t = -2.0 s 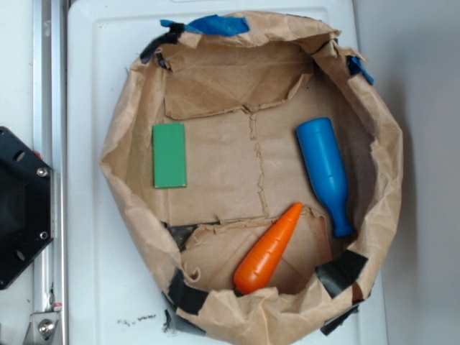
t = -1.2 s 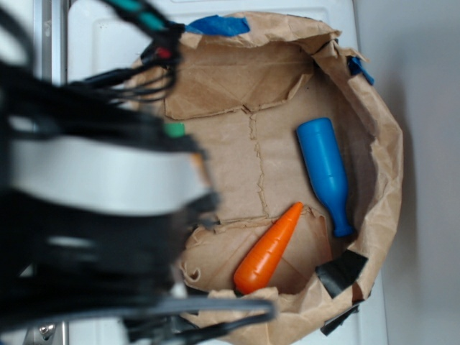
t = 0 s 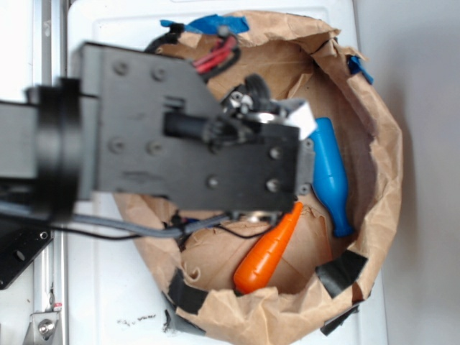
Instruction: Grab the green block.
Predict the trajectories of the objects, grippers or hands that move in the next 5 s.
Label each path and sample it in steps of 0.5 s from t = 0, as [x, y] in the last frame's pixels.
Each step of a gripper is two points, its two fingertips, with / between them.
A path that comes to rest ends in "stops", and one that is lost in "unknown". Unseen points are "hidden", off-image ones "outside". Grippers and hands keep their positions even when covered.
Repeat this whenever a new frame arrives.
robot's right gripper: [169, 132]/[234, 163] [167, 132]/[227, 162] [156, 140]/[211, 174] [156, 132]/[210, 167] [166, 136]/[212, 176] [176, 135]/[221, 176] [152, 136]/[205, 169] [141, 146]/[203, 167] [156, 142]/[214, 165] [170, 147]/[224, 174] [155, 146]/[213, 171]

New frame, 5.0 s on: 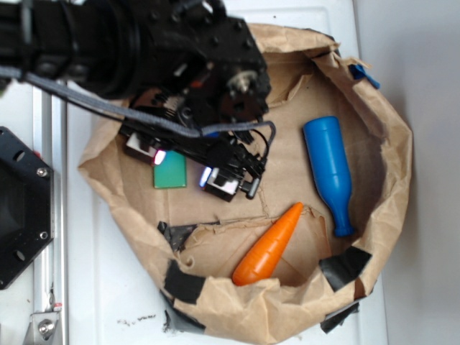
green block: [170, 155] [170, 155] [170, 155] [170, 155] [170, 155] [174, 155] [185, 158] [200, 157] [214, 149] [224, 139] [224, 147]
blue plastic bottle: [328, 172] [328, 172] [328, 172] [328, 172] [330, 172] [327, 172] [307, 178] [310, 178] [316, 176] [321, 173] [325, 170]
robot's right gripper: [155, 146]/[213, 171] [149, 145]/[208, 170] [146, 158]/[213, 165] [158, 164]/[223, 161] [152, 154]/[214, 151] [140, 158]/[200, 156] [166, 162]/[224, 160] [176, 161]/[228, 159] [194, 153]/[238, 153] [198, 133]/[241, 146] [203, 137]/[242, 169]

